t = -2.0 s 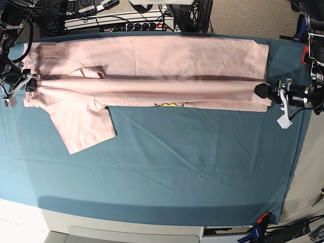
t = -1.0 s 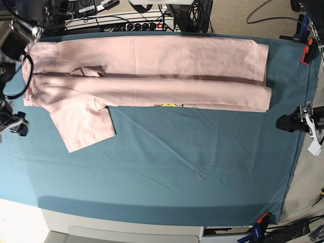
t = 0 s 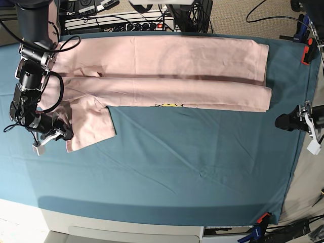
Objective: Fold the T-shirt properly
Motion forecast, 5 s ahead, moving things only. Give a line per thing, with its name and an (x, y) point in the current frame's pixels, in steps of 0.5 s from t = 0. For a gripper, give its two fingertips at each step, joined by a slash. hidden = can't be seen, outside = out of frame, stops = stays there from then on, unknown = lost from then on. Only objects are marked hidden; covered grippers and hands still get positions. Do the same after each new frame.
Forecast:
pink T-shirt: (141, 79) (144, 76) (146, 74) (146, 73) (146, 73) (146, 73) (146, 73) (146, 74) (131, 74) (112, 72) (108, 73)
robot's left gripper: (284, 130)/(279, 128) (283, 130)/(279, 128) (284, 130)/(279, 128) (284, 130)/(279, 128) (284, 128)/(279, 126) (279, 86)/(274, 84) (263, 90)/(258, 89) (256, 95)/(255, 95) (189, 72)/(188, 71) (134, 79)/(133, 77) (118, 90)/(117, 88)
robot's right gripper: (74, 131)/(74, 131) (80, 123)/(79, 123) (99, 67)/(99, 68) (104, 53)/(102, 55) (109, 44)/(105, 48) (94, 71)/(90, 75) (95, 69)/(90, 73) (70, 74)/(63, 76) (37, 85)/(30, 85) (34, 86)/(27, 86) (34, 86)/(27, 86)

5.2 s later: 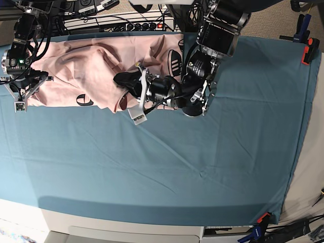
robot's left gripper: (118, 85)/(118, 83) (113, 92)/(107, 81) (128, 95)/(128, 94) (152, 95)/(152, 94) (146, 83)/(146, 83) (109, 58)/(109, 58) (133, 94)/(131, 90) (147, 113)/(138, 98) stops
robot's right gripper: (34, 86)/(27, 86) (34, 87)/(27, 87) (34, 87)/(27, 87) (34, 87)/(27, 87) (34, 87)/(27, 87) (34, 87)/(27, 87) (6, 87)/outside (19, 88)/(17, 81) (35, 78)/(31, 72) (29, 79)/(24, 73) (44, 84)/(40, 78)

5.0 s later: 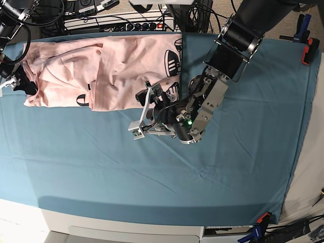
pink T-shirt: (104, 73) (105, 73) (110, 73) (126, 72) (137, 72) stops
robot's left gripper: (147, 113)/(139, 98) (151, 115)/(142, 100) (194, 136)/(182, 125) (226, 140)/(214, 130) (226, 139)/(213, 130) (225, 139)/(213, 129) (225, 129)/(212, 119) (224, 128)/(212, 119) (233, 125)/(221, 116) (217, 97)/(207, 88) (211, 63)/(199, 48)
robot's right gripper: (44, 84)/(40, 78) (46, 79)/(46, 79) (49, 83)/(49, 83) (119, 73)/(118, 74) (150, 79)/(149, 80) (161, 85)/(160, 86) (169, 85)/(163, 89) (181, 79)/(174, 87) (86, 102)/(86, 102) (54, 95)/(45, 95) (86, 103)/(76, 104)

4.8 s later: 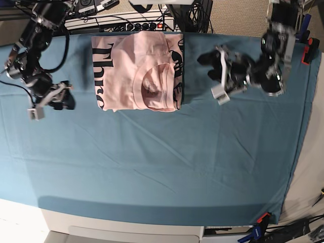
pink T-shirt: (138, 72) (138, 72) (138, 72) (138, 71) (138, 71) (138, 71) (139, 71) (143, 75) (151, 81) (158, 88) (161, 92)
robot's left gripper: (210, 74)/(201, 62) (202, 49)/(188, 35) (180, 50)/(165, 37) (181, 51)/(165, 39) (180, 51)/(165, 39) (174, 50)/(159, 39) (160, 43)/(158, 41) (179, 55)/(177, 53) (186, 86)/(184, 85) (188, 117)/(186, 116) (196, 126)/(186, 119)
robot's right gripper: (76, 102)/(65, 103) (87, 105)/(77, 106) (89, 106)/(79, 107) (110, 103)/(101, 105) (111, 103)/(102, 105) (111, 103)/(102, 105) (106, 103)/(105, 103) (108, 92)/(107, 92) (118, 73)/(118, 73) (133, 59)/(133, 59) (136, 58)/(131, 61)

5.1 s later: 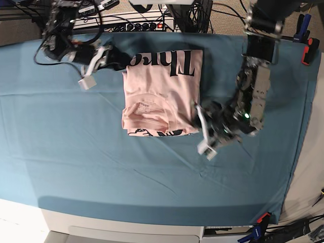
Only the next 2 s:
robot's left gripper: (205, 133)/(193, 125) (224, 130)/(223, 129) (254, 73)/(253, 72) (251, 2)/(251, 2) outside
robot's right gripper: (132, 59)/(126, 62) (86, 90)/(83, 91) (73, 62)/(71, 63) (66, 19)/(65, 19) outside

